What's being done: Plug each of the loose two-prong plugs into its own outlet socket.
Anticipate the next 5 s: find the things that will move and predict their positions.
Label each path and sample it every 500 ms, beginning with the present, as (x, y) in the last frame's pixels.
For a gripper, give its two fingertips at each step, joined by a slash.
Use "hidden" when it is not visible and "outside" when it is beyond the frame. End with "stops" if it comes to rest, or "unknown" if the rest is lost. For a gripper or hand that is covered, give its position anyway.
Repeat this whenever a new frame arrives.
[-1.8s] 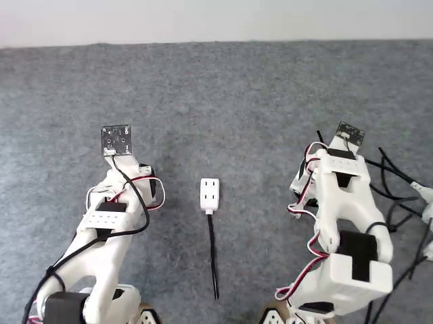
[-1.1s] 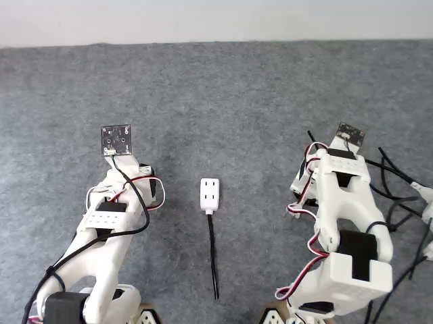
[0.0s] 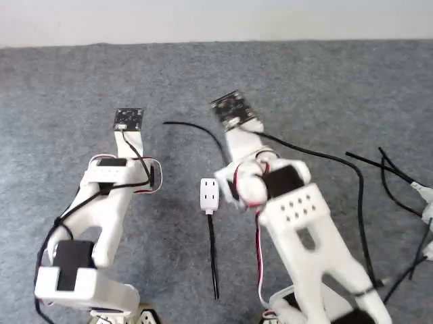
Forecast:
white two-prong plug with black cord: (235, 181) (228, 182) (221, 183) (215, 184) (229, 180) (220, 178) (215, 176) (212, 177) (210, 178) (213, 180) (215, 181)
left gripper: (131, 188)/(136, 188) (149, 195)/(154, 197) (167, 203)/(171, 206) (181, 209)/(185, 213) (138, 178)/(143, 179) (133, 161)/(138, 162) stops
right gripper: (228, 186)/(241, 180) (222, 187)/(234, 180) (215, 189)/(227, 181) (210, 190)/(221, 181) (223, 185)/(236, 180) (214, 183)/(227, 179) (209, 180)/(222, 176) (206, 182)/(219, 178) (205, 183)/(217, 178) (207, 184)/(219, 180) (209, 186)/(222, 181)

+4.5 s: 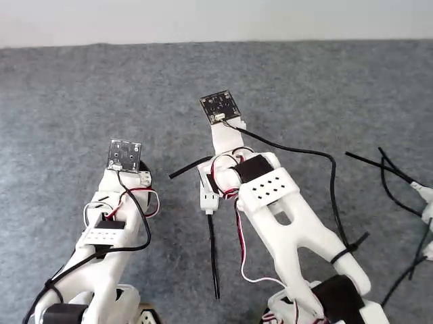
white two-prong plug with black cord: (212, 180) (215, 181) (215, 181) (213, 182) (212, 185) (208, 185) (204, 185) (225, 176) (297, 155) hidden hidden
white outlet socket with black cord: (210, 202) (210, 202) (210, 202) (210, 202) (210, 204) (210, 204) (209, 204) (229, 199) (297, 183) (341, 183) (367, 198)
left gripper: (133, 161)/(138, 161) (133, 161)/(138, 161) (133, 161)/(138, 161) (133, 161)/(138, 161) (133, 161)/(138, 161) (132, 160)/(137, 161) (132, 160)/(136, 161) (131, 160)/(136, 161) (131, 160)/(136, 161) (124, 160)/(128, 161) (109, 160)/(114, 160)
right gripper: (206, 184)/(219, 180) (209, 186)/(222, 181) (209, 186)/(221, 181) (207, 187)/(219, 182) (206, 191)/(220, 186) (203, 195)/(219, 188) (201, 199)/(218, 190) (222, 194)/(239, 186) (289, 175)/(307, 173) (333, 173)/(352, 176) (355, 185)/(377, 192)

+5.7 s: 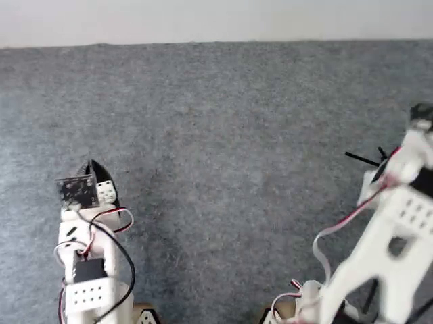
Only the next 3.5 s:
left gripper: (88, 160)/(92, 160) (91, 197)/(96, 197) (97, 222)/(101, 221) stops
right gripper: (388, 202)/(414, 215) (352, 220)/(362, 223) (340, 233)/(344, 233) stops

